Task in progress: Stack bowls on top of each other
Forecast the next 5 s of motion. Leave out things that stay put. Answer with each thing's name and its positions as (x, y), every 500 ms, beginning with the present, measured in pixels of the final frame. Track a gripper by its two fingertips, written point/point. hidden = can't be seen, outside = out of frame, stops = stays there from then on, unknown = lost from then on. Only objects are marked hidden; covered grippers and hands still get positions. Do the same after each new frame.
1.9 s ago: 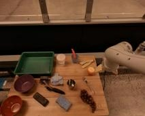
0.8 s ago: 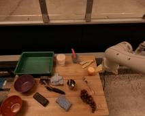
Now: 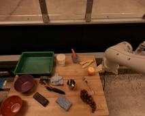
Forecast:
robot's right gripper: (96, 72)/(114, 72) (95, 71)/(112, 71) (79, 71)/(94, 67) (60, 77)/(76, 69) (60, 77)/(75, 70) (55, 77)/(70, 69) (36, 83)/(50, 72) (24, 94)/(38, 79) (25, 95)/(39, 81) (22, 100)/(36, 86) (17, 105)/(30, 90)

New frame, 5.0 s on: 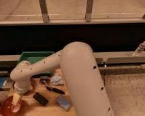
red bowl: (11, 106) (11, 106) (11, 106) (11, 106) (12, 109) (12, 110) (11, 109) (12, 105) (17, 91) (16, 77) (14, 76)
robot's right gripper: (17, 105)/(30, 90) (11, 110)/(24, 94) (12, 110)/(26, 94) (15, 110)/(28, 95) (17, 107)/(23, 100) (19, 104)/(19, 103) (18, 104)/(19, 103) (17, 100)/(18, 99) (23, 85)/(24, 85) (22, 71)/(23, 70) (20, 69)/(21, 69)

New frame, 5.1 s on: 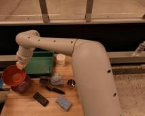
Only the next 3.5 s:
red bowl: (14, 76) (21, 80) (22, 80) (21, 80) (19, 81) (17, 81) (20, 82) (21, 82)
robot's right gripper: (20, 69)/(21, 69) (27, 74)/(28, 73) (29, 74)/(29, 74) (26, 75)/(27, 74) (23, 77)/(27, 74) (18, 79)/(27, 72) stops

